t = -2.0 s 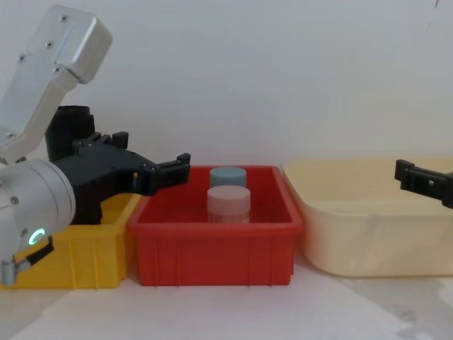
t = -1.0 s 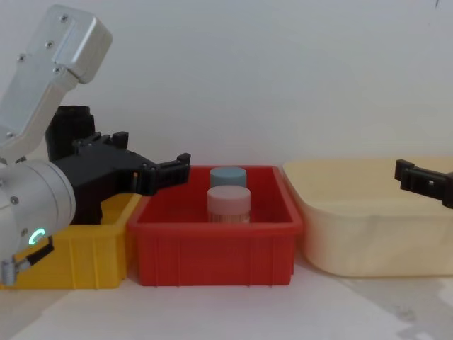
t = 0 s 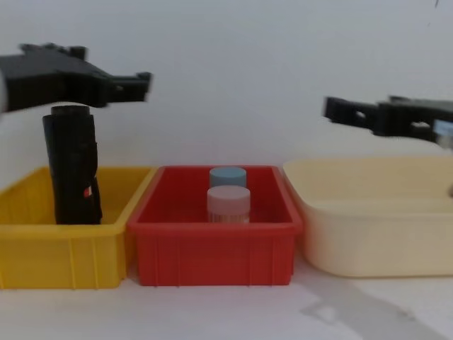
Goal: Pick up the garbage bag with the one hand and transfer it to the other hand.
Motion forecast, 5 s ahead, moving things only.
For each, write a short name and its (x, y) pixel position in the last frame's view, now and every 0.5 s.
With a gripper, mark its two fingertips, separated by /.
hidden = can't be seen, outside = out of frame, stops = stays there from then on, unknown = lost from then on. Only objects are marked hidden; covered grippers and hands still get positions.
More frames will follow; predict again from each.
robot's left gripper: (90, 52)/(152, 80) outside/(40, 78) outside/(28, 85) outside/(45, 109) (12, 121)/(59, 127) (37, 130)/(81, 134) (45, 128)/(88, 133) (46, 127)/(89, 132) stops
robot's right gripper: (325, 101)/(386, 97) (221, 87)/(281, 84) (182, 111)/(242, 103) (168, 117)/(227, 109) (159, 123)/(217, 113) (156, 127)/(214, 118) (160, 136)/(216, 126) (177, 166)/(229, 153) (191, 185)/(241, 170) (198, 195)/(246, 180) (196, 199)/(244, 183)

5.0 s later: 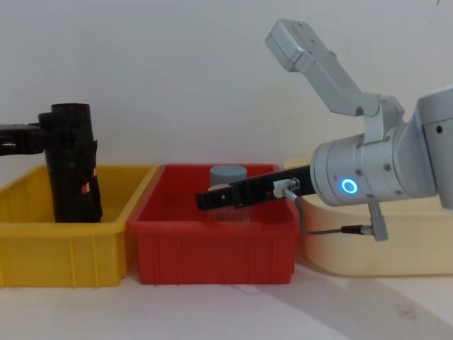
black garbage bag roll: (71, 180) (67, 180) (66, 169) (69, 151) (125, 89) (181, 27) (263, 11) (299, 50) (307, 65) (308, 67) (309, 69)
pink-lidded toothpick jar: (229, 215) (228, 215) (227, 206) (226, 193) (276, 127) (327, 61) (406, 45) (432, 93) (418, 199) stops
robot's left gripper: (48, 127)/(88, 132) (56, 127)/(81, 131) (57, 127)/(80, 131) (58, 95)/(82, 98) outside outside outside outside (301, 3)/(324, 4) (303, 8)/(327, 10) (304, 10)/(327, 12)
robot's right gripper: (196, 199)/(244, 183) (203, 196)/(235, 186) (203, 196)/(235, 186) (203, 167)/(235, 158) (220, 78)/(254, 72) (291, 8)/(328, 0) (387, 13)/(427, 3) (412, 57)/outside (405, 73)/outside (381, 73)/(435, 59) (321, 90)/(369, 74)

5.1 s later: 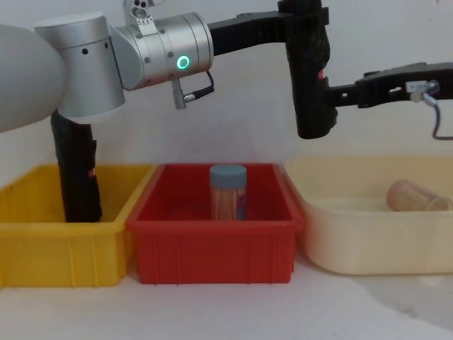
black garbage bag roll: (309, 69) (309, 69) (309, 69) (308, 69) (307, 69) (305, 69) (303, 69) (314, 66) (349, 85) (393, 120) (437, 155)
pink-lidded toothpick jar: (419, 199) (415, 200) (419, 199) (418, 199) (417, 199) (417, 199) (418, 199) (417, 199) (424, 198) (435, 197) (446, 196)
robot's left gripper: (304, 11)/(328, 13) (304, 10)/(328, 12) (304, 11)/(328, 12) (304, 11)/(328, 12) (304, 11)/(328, 12) (304, 11)/(328, 12) (304, 11)/(329, 12) (295, 10)/(337, 13) stops
robot's right gripper: (313, 94)/(361, 76) (308, 98)/(358, 78) (300, 99)/(349, 79) (286, 103)/(334, 83) (273, 101)/(318, 83) (277, 97)/(303, 87) (276, 97)/(301, 87) (281, 96)/(306, 86) (330, 85)/(357, 76) (400, 72)/(449, 59) (438, 66)/outside

